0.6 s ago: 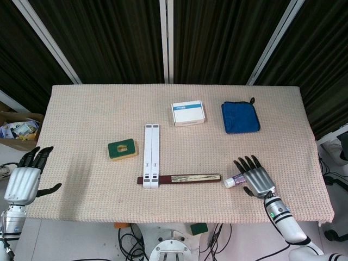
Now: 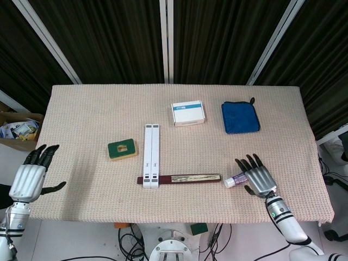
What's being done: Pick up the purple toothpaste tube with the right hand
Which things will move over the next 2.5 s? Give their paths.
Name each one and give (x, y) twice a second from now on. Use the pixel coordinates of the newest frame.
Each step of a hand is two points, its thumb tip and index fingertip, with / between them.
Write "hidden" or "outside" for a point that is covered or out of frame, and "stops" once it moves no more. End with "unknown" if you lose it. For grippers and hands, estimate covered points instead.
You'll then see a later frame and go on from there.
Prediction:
purple toothpaste tube: (239, 179) (239, 179) (240, 176) (225, 162) (194, 149) (181, 150)
right robot hand: (245, 186)/(236, 159) (241, 184)/(235, 167) (241, 179)/(238, 166) (226, 165)/(223, 153) (195, 151)/(190, 139) (183, 152)/(176, 140)

